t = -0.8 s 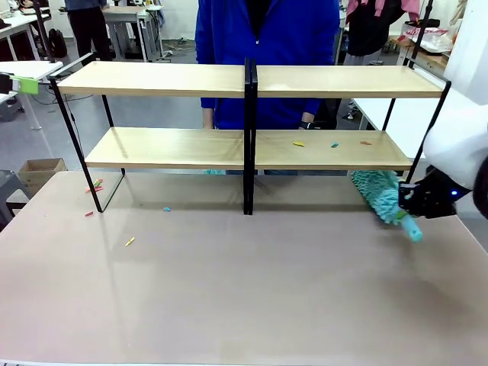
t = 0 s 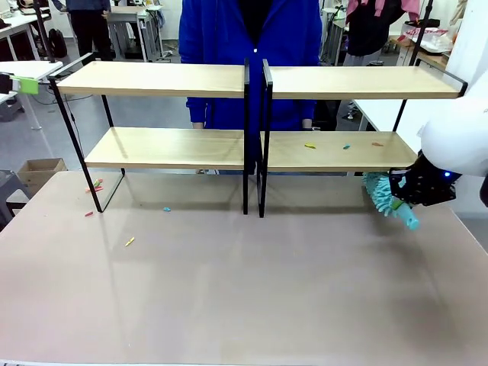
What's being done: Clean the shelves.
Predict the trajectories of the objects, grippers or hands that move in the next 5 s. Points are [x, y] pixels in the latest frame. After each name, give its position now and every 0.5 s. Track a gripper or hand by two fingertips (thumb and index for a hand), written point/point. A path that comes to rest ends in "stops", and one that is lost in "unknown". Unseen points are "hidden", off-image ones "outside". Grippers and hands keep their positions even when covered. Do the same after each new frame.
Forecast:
turquoise duster with long handle: [387, 194] [380, 199] [417, 243] [441, 181] [458, 90] [468, 37] [466, 38] [458, 61] [418, 177] [379, 294] [380, 267]
teal fluffy duster: hidden hidden [221, 172] [240, 153] [264, 129] [293, 116] [338, 119] [367, 123] [330, 124] [294, 124] hidden
small yellow clip: [310, 146] [310, 146] [310, 146] [310, 146] [310, 146] [310, 146] hidden hidden hidden [405, 205] [405, 205]
small blue clip: [346, 146] [346, 146] [346, 146] [346, 146] [346, 146] [346, 146] hidden hidden hidden [413, 201] [413, 201]
small orange clip: [377, 144] [377, 144] [377, 144] [377, 144] [377, 144] [377, 144] [379, 145] hidden hidden [413, 210] [413, 210]
hand on the left: [204, 163]/[201, 172] [208, 164]/[204, 172] [212, 147]/[209, 156] [233, 119]/[235, 124] [259, 89]/[266, 89] [281, 72]/[292, 70] [303, 74]/[315, 75] [320, 90]/[334, 104] [287, 99]/[295, 110] [254, 109]/[255, 117] [225, 140]/[222, 150]
hand on the right: [303, 154]/[307, 165] [306, 161]/[310, 172] [307, 149]/[311, 159] [313, 143]/[316, 153] [320, 141]/[323, 150] [325, 136]/[328, 146] [327, 136]/[330, 146] [328, 137]/[331, 147] [329, 139]/[332, 148] [330, 140]/[333, 150] [319, 145]/[322, 155]
robot's right gripper: [399, 210]/[394, 208] [396, 214]/[391, 212] outside outside outside outside outside outside outside [479, 303]/[485, 304] [477, 282]/[482, 282]

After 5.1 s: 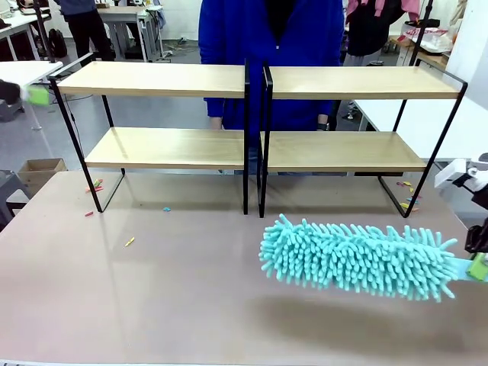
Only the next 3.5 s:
turquoise duster with long handle: [380, 261] [357, 253] [354, 254] [345, 268] [348, 264] stops
teal fluffy duster: hidden hidden hidden [228, 172] [237, 172] stops
hand on the left: [221, 145]/[217, 155] [222, 165]/[217, 174] [220, 162]/[217, 173] [223, 140]/[220, 149] [236, 136]/[232, 146] stops
hand on the right: [317, 146]/[320, 156] outside [316, 162]/[319, 173] [316, 148]/[319, 158] [326, 147]/[329, 157] stops
robot's left gripper: [49, 103]/[33, 98] [80, 190]/[79, 206] [89, 214]/[80, 235] [82, 206]/[75, 227] stops
robot's right gripper: [472, 278]/[476, 278] [428, 270]/[430, 269] [419, 267]/[425, 266] [427, 247]/[429, 246] [481, 201]/[480, 191] outside outside outside

